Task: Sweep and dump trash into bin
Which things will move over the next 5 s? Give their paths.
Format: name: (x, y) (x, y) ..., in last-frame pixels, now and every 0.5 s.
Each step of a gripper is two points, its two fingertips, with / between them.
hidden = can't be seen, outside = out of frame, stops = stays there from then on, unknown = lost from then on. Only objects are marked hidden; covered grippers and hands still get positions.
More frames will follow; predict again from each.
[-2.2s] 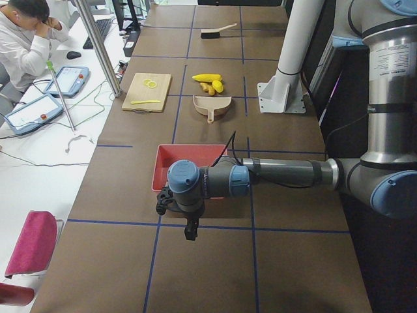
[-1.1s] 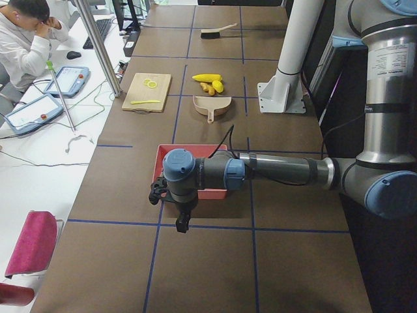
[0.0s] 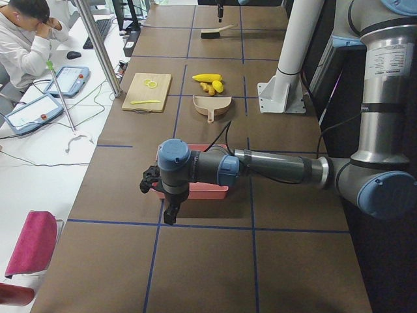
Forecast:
robot's left gripper: (174, 221)/(183, 199) (174, 221)/(183, 198) (174, 221)/(183, 199) (174, 221)/(183, 199) (172, 206)/(182, 185) (162, 177)/(176, 162) (172, 137)/(189, 127) (184, 115)/(201, 108) (190, 106)/(207, 102) (197, 107)/(213, 105) (203, 111)/(218, 110)
robot's right gripper: (221, 24)/(220, 19) (224, 30)/(223, 25) (225, 32)/(224, 28) (225, 32)/(225, 31) (223, 31)/(223, 29) (219, 32)/(219, 30) stops

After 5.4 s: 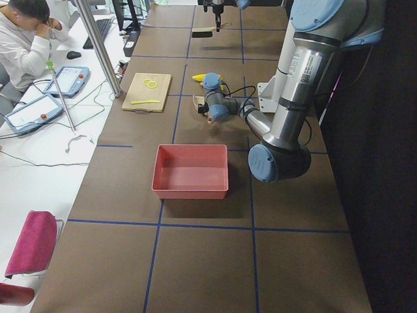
hand brush with black bristles: (207, 31) (207, 31) (207, 32) (207, 32) (207, 33) (209, 37) (211, 44) (214, 51) (219, 58) (223, 65) (224, 69)
robot's left gripper: (205, 115)/(220, 114) (207, 114)/(220, 113) (209, 111)/(220, 111) (212, 112)/(218, 111) stops
robot's right gripper: (218, 32)/(218, 30) (218, 32)/(218, 30) (219, 32)/(218, 30) (219, 32)/(218, 31) (219, 33)/(218, 31) (219, 35)/(219, 33) (222, 44)/(222, 42) (226, 51)/(227, 50) (231, 60)/(231, 59) (234, 69)/(235, 67) (235, 72)/(235, 70)

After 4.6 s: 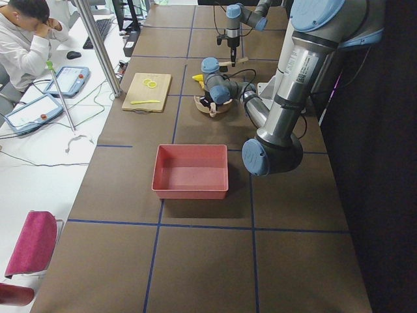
hand brush with black bristles: (223, 66) (224, 70) (223, 74) (221, 78) (222, 81) (223, 84) (223, 86) (225, 88) (226, 91) (227, 92) (229, 94)
yellow toy corn cob: (207, 78) (207, 78) (206, 79) (205, 81) (204, 85) (204, 89) (203, 90) (204, 92) (204, 93) stops
tan toy ginger root: (207, 88) (207, 88) (206, 88) (203, 89) (202, 91) (202, 94) (202, 95) (202, 96) (202, 97) stops
robot's right gripper: (235, 70)/(235, 69) (234, 73)/(234, 71) (233, 75)/(233, 74) (231, 80)/(231, 78) (231, 81)/(231, 79) (233, 86)/(232, 84) (233, 90)/(232, 88) (234, 93)/(233, 91) (235, 96)/(234, 94) stops

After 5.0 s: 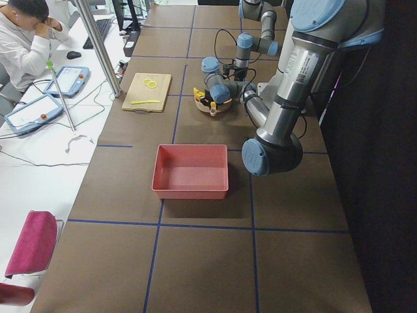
beige dustpan: (213, 104) (213, 104) (213, 103) (212, 102) (209, 97) (205, 91) (201, 85) (193, 92) (185, 100) (177, 119) (169, 144)
hand brush with black bristles: (229, 94) (229, 93) (228, 89) (227, 81) (222, 75) (215, 68) (209, 61) stops
yellow toy corn cob: (205, 96) (205, 96) (205, 95) (205, 94) (201, 90) (197, 85) (193, 81) (184, 88) (174, 97) (165, 115) (157, 138)
tan toy ginger root: (202, 100) (202, 100) (202, 99) (201, 99) (198, 95) (194, 91) (191, 87) (181, 95) (171, 104) (162, 123) (153, 147)
yellow oval toy food: (214, 103) (214, 103) (214, 103) (214, 102) hidden hidden hidden hidden hidden hidden (186, 139)
robot's left gripper: (211, 109)/(216, 108) (211, 109)/(216, 108) (211, 109)/(216, 109) (210, 108)/(216, 108) (210, 105)/(215, 105) (209, 99)/(215, 98) (205, 97)/(211, 96) (195, 102)/(201, 99) (187, 116)/(193, 114) (183, 147)/(190, 144) (175, 166)/(182, 163)
robot's right gripper: (237, 98)/(236, 96) (238, 97)/(237, 95) (239, 94)/(238, 92) (239, 86)/(238, 84) (233, 78)/(232, 75) (225, 70)/(224, 68) (222, 65)/(222, 63) stops

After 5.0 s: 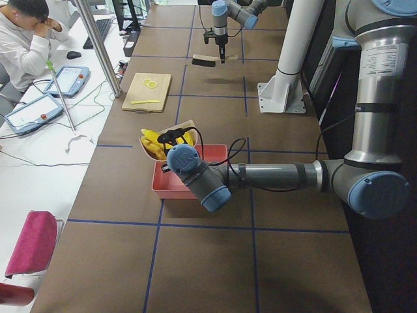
beige dustpan: (169, 144) (160, 164) (152, 182) (160, 179) (168, 177) (166, 177) (169, 176) (172, 177) (174, 179) (172, 182) (169, 185)
yellow toy corn cob: (157, 138) (150, 158) (143, 176) (151, 173) (159, 171) (156, 171) (160, 169) (166, 170) (175, 176) stops
tan toy ginger root: (153, 148) (145, 166) (138, 184) (146, 181) (154, 178) (151, 179) (153, 175) (155, 173) hidden hidden hidden
yellow oval toy food: (186, 139) (176, 156) (166, 172) hidden hidden hidden hidden hidden (193, 180) stops
robot's left gripper: (175, 166)/(182, 163) (169, 176)/(177, 172) (166, 196)/(173, 192) (170, 197)/(178, 194) (176, 193)/(184, 190) (173, 195)/(181, 191) (167, 193)/(175, 190) (171, 193)/(180, 193) (170, 193)/(179, 194) (171, 194)/(179, 193) (164, 193)/(173, 193)

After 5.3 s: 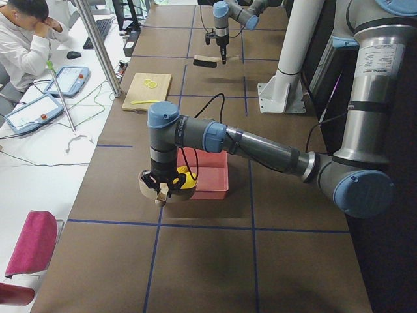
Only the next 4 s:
beige dustpan: (167, 187) (168, 188) (166, 181) (162, 156) (157, 132) (160, 110) (187, 98) (203, 96) (214, 101)
yellow oval toy food: (189, 181) (206, 176) (217, 173) stops
robot's left gripper: (160, 197)/(169, 197) (159, 197)/(168, 198) (161, 188)/(171, 188) (160, 170)/(168, 167) (159, 146)/(166, 141) (171, 118)/(178, 114) (191, 100)/(198, 98) (209, 106)/(215, 105) (213, 108)/(219, 108)

